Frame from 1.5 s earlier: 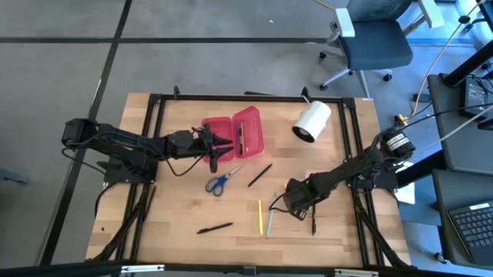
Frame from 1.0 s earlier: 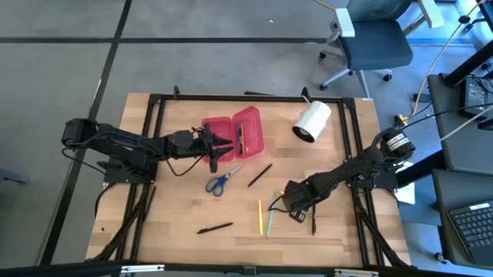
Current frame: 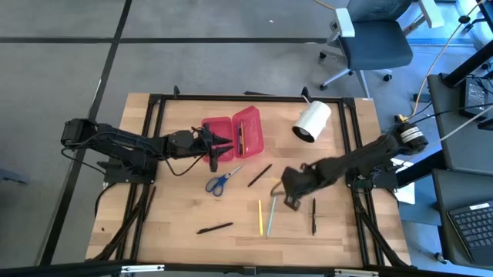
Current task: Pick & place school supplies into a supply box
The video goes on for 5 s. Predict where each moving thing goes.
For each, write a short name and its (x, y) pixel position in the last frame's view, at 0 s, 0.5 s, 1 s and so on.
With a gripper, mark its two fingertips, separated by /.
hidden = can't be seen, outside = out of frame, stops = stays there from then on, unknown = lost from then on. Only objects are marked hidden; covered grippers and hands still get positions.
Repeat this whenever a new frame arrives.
orange-yellow pen: (284, 184) (267, 158) (249, 133) (250, 130) (253, 132) hidden hidden hidden (261, 135) stops
robot's right gripper: (288, 190)/(289, 188) (259, 142)/(260, 140) (249, 139)/(250, 137) (252, 136)/(253, 134) (261, 138)/(263, 137) (263, 140)/(264, 139) (262, 142)/(265, 140) (261, 141)/(265, 138) (258, 132)/(262, 129) (260, 129)/(264, 125) (298, 183)/(302, 179)

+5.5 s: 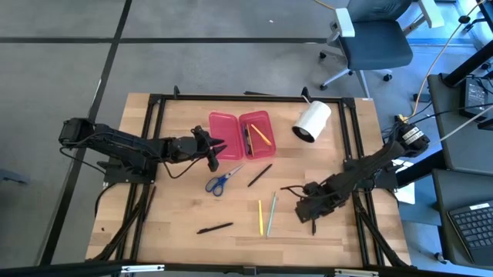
black pen: (313, 217) (313, 217) (313, 217) (315, 217) (314, 214) (310, 205) (307, 199) stops
robot's right gripper: (313, 216)/(318, 214) (313, 218)/(318, 216) (313, 217)/(318, 215) (315, 212)/(318, 210) (315, 211)/(317, 210) (306, 203)/(308, 202) (304, 197)/(305, 196) stops

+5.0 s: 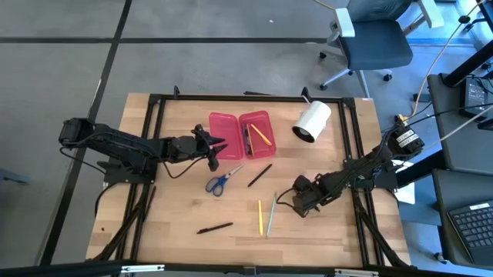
black pen: (307, 198) (307, 197) (287, 180) (266, 144) (258, 130) stops
robot's left gripper: (226, 141)/(228, 144) (226, 141)/(228, 144) (227, 144)/(228, 148) (225, 161)/(225, 165) (216, 166)/(218, 170) (212, 177)/(213, 180) (213, 177)/(214, 180) (194, 177)/(197, 180) (165, 183)/(167, 184) (158, 193)/(160, 194) (150, 202)/(156, 203)
robot's right gripper: (304, 198)/(306, 196) (305, 198)/(306, 197) (285, 178)/(287, 176) (259, 136)/(261, 134) (257, 128)/(258, 127) (258, 129)/(260, 128) (257, 130)/(260, 126) (258, 129)/(261, 124) (263, 146)/(265, 140) (275, 159)/(277, 153) (283, 155)/(285, 149)

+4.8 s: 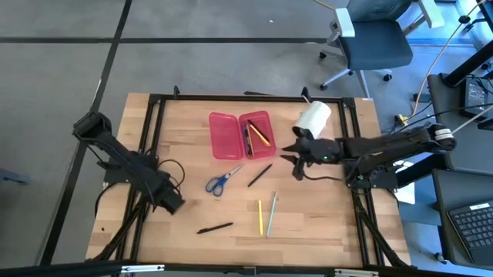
dark slim pen: (150, 204) (150, 204) (150, 204) (151, 204) (155, 205) (164, 210) hidden (207, 189) (236, 172) (247, 165) (249, 165)
robot's left gripper: (153, 201)/(157, 202) (154, 197)/(161, 199) (151, 197)/(158, 199) (150, 198)/(156, 199) (156, 199)/(158, 199) (174, 205)/(175, 206) (187, 201)/(188, 201) (217, 189)/(217, 190) (238, 163)/(238, 165) (251, 162)/(250, 163) (253, 163)/(253, 164)
robot's right gripper: (281, 156)/(283, 150) (283, 155)/(285, 149) (283, 155)/(285, 149) (283, 155)/(285, 149) (283, 155)/(285, 149) (283, 155)/(285, 149) (283, 155)/(285, 149) (283, 156)/(284, 150) (266, 170)/(265, 163) (258, 172)/(257, 164) (252, 172)/(251, 164)

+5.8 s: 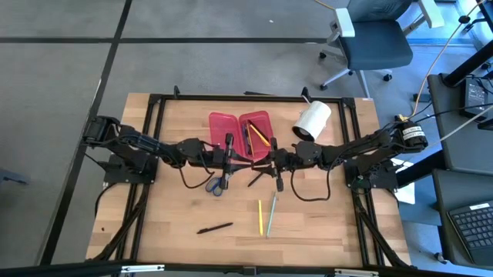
dark slim pen: (253, 165) (253, 165) (253, 166) (253, 166) (253, 163) (253, 162) (253, 162) (253, 162) (253, 157) (259, 143) (258, 135)
robot's left gripper: (253, 162)/(253, 163) (253, 162)/(253, 163) (253, 163)/(252, 164) (252, 164)/(252, 166) (253, 161)/(253, 163) (253, 159)/(253, 161) (253, 159)/(253, 160) (253, 159)/(253, 161) (253, 152)/(253, 158) (246, 145)/(248, 153) (244, 148)/(246, 155)
robot's right gripper: (252, 169)/(251, 166) (252, 169)/(251, 166) (252, 173)/(251, 167) (252, 173)/(251, 164) (252, 173)/(251, 164) (252, 173)/(251, 163) (252, 171)/(251, 163) (251, 168)/(251, 166) (252, 164)/(252, 161) (260, 145)/(261, 143) (263, 141)/(264, 140)

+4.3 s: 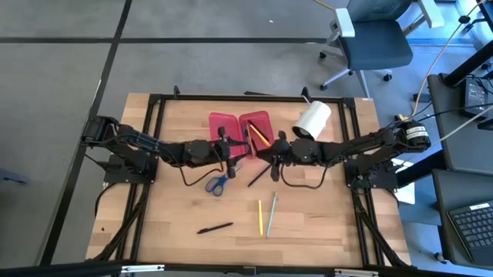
dark slim pen: (255, 150) (259, 137) stops
robot's left gripper: (248, 144)/(250, 152) (244, 148)/(246, 155) (241, 155)/(243, 162) (238, 158)/(240, 165) stops
robot's right gripper: (256, 154)/(256, 152) (264, 139)/(265, 138) (262, 144)/(263, 142) (262, 146)/(263, 144) (261, 146)/(264, 144) (261, 134)/(264, 131) (267, 161)/(266, 157) (265, 177)/(263, 173) (256, 181)/(254, 177) (256, 185)/(251, 178) (254, 187)/(250, 179)

